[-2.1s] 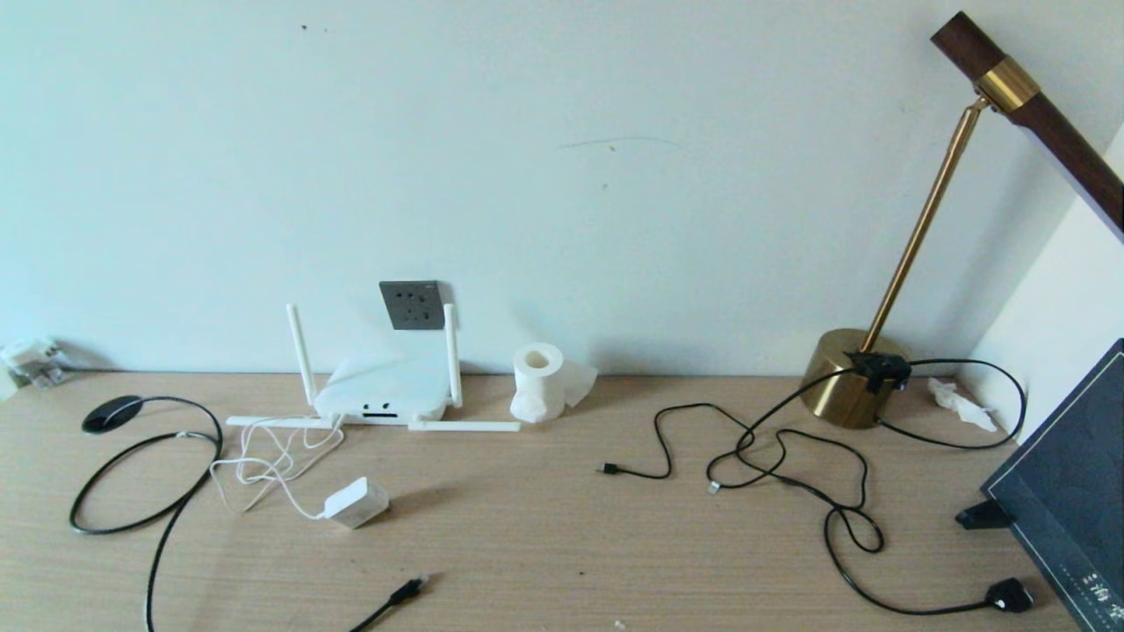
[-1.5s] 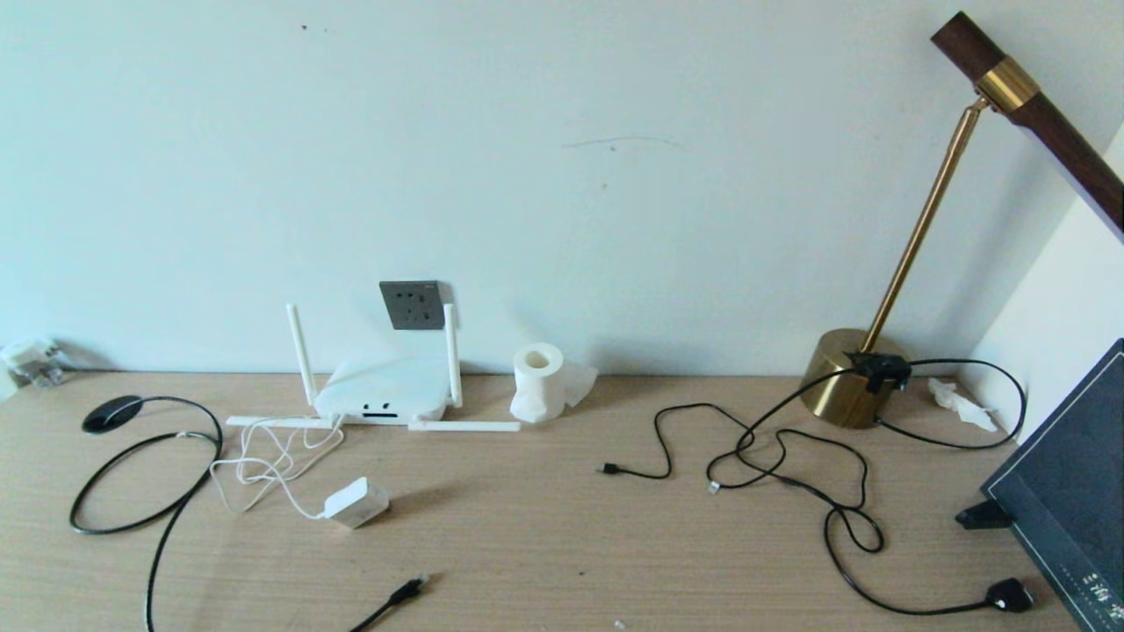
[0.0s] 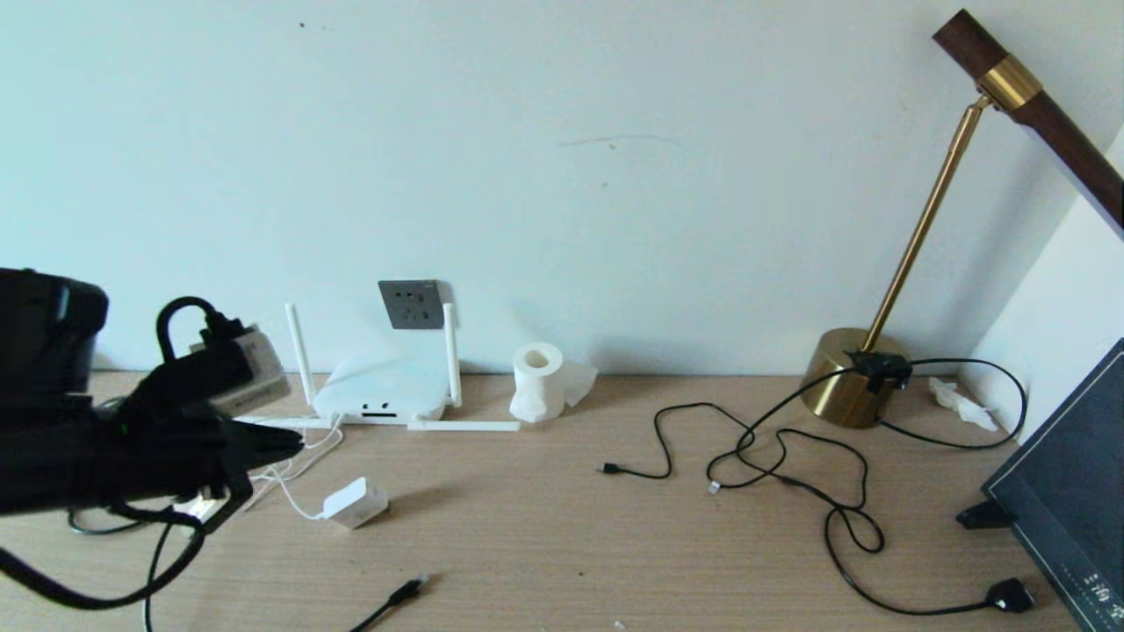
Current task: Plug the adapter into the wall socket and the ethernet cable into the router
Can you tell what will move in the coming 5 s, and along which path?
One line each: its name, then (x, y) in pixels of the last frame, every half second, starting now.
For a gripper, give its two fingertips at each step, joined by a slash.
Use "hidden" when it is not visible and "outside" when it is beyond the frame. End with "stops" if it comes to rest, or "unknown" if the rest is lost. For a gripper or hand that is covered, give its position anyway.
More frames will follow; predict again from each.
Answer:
left gripper: (304, 435)/(302, 448) (330, 456)/(327, 492) (356, 459)/(350, 519) (364, 460)/(354, 530) (367, 470)/(353, 546) (359, 479)/(348, 556) (361, 472)/(357, 544) (369, 462)/(370, 534) (365, 462)/(367, 534) (365, 462)/(367, 533) (367, 473)/(367, 518)

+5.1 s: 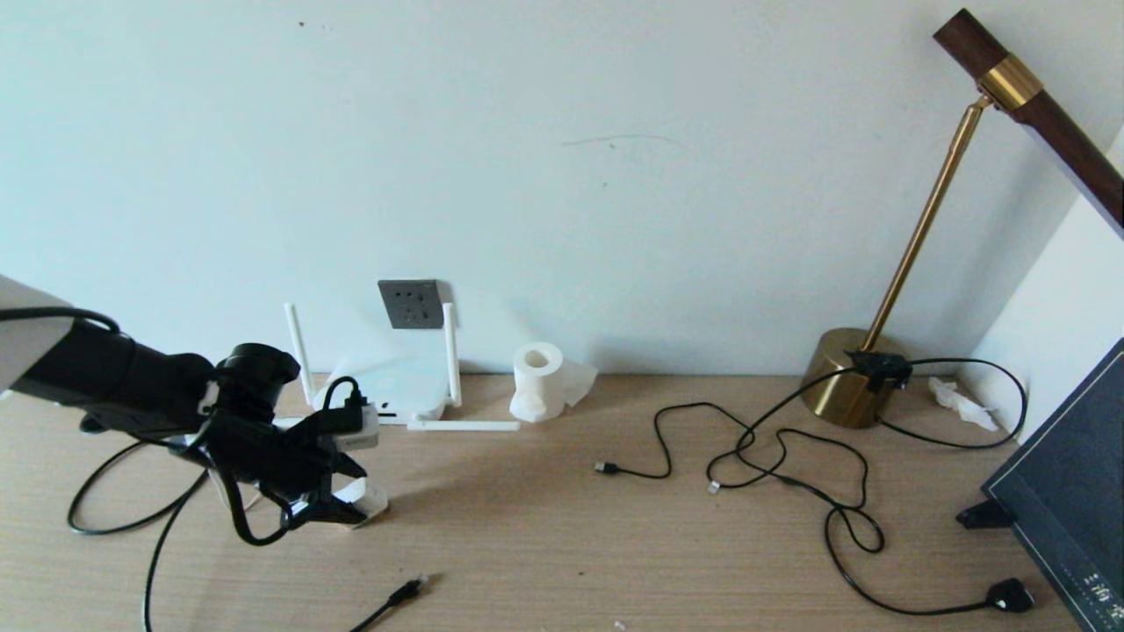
white power adapter: (358, 500) (363, 447) (368, 394) (371, 344) (352, 336) (356, 330) (371, 332) (380, 327) (387, 321) stops
left gripper: (367, 474)/(367, 516) (372, 427)/(374, 457) (377, 379)/(381, 399) (379, 335)/(387, 343) (347, 331)/(369, 330) (349, 328)/(375, 327) (362, 331)/(389, 330) (370, 328)/(397, 326) (376, 323)/(404, 321) stops

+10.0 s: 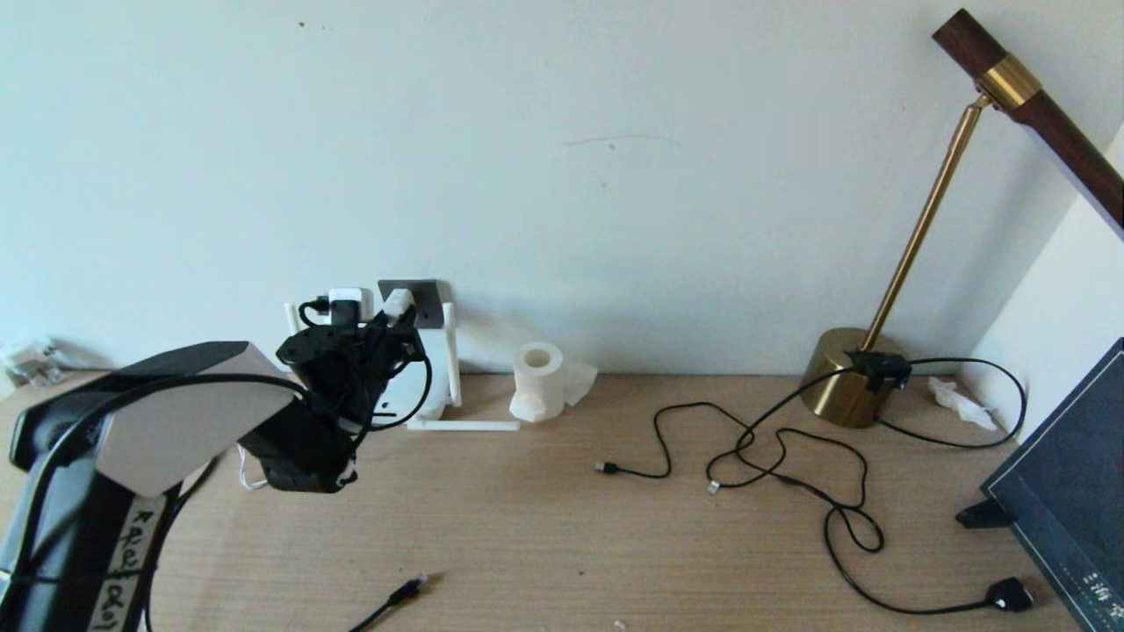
left gripper: (386, 311)/(416, 307) (386, 311)/(416, 307) (385, 311)/(416, 307) (379, 306)/(416, 304) (367, 302)/(419, 304) (357, 314)/(417, 324) (334, 327)/(392, 358) (310, 341)/(366, 391) (318, 410)/(359, 484) (349, 508)/(366, 604) (354, 530)/(370, 624)

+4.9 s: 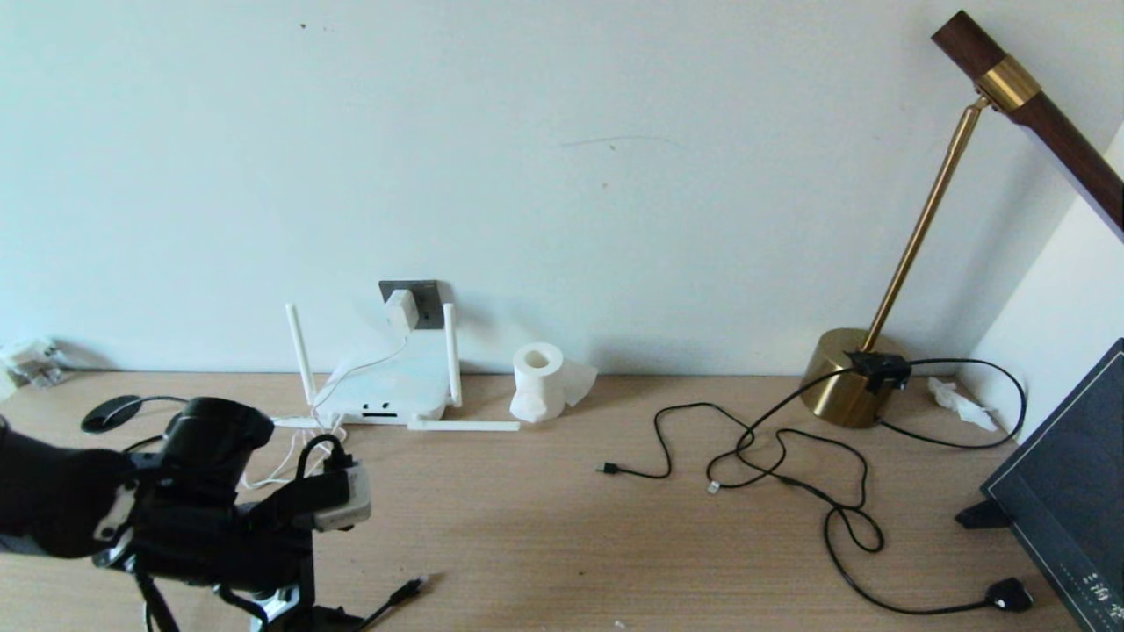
black ethernet cable: (183, 504) (183, 504) (183, 504) (185, 503) (191, 499) (208, 489) (239, 445) (268, 415) (312, 390) (335, 390) (361, 389)
left gripper: (351, 525)/(367, 621) (363, 543)/(379, 630) (364, 563)/(373, 630) (369, 576)/(376, 625) (380, 588)/(380, 606) (395, 550)/(394, 559) (424, 416)/(422, 425) (470, 357)/(470, 366) (525, 337)/(525, 347) (573, 346)/(573, 355) (626, 350)/(626, 359)
right gripper: outside outside outside outside outside outside outside outside outside (789, 351)/(803, 356) (703, 324)/(740, 343)

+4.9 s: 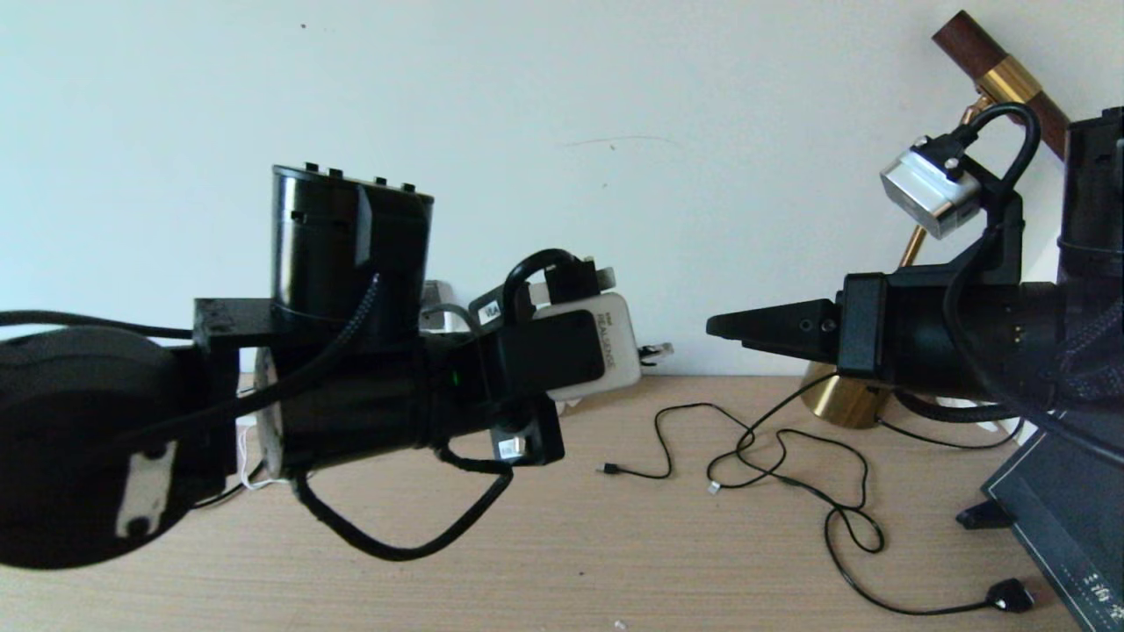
black ethernet cable: (358, 390) (378, 386) (383, 383) (387, 384) (391, 386) (389, 390) (385, 387) (380, 371) (379, 362) stops
left gripper: (622, 349)/(622, 358) (654, 352)/(654, 361) (666, 346)/(666, 355) (674, 349)/(674, 358) (676, 353)/(676, 362) (654, 361)/(654, 371) (634, 350)/(634, 361) (631, 308)/(631, 320) (639, 262)/(643, 302) (658, 214)/(670, 304) (677, 166)/(697, 307)
right gripper: (706, 325)/(741, 342) (688, 322)/(735, 344) (685, 327)/(727, 351) (678, 332)/(720, 356) (681, 344)/(703, 356) (685, 344)/(693, 354) (689, 324)/(691, 337) (693, 283)/(694, 301) (697, 261)/(697, 282) (701, 256)/(701, 276) (704, 252)/(704, 271)

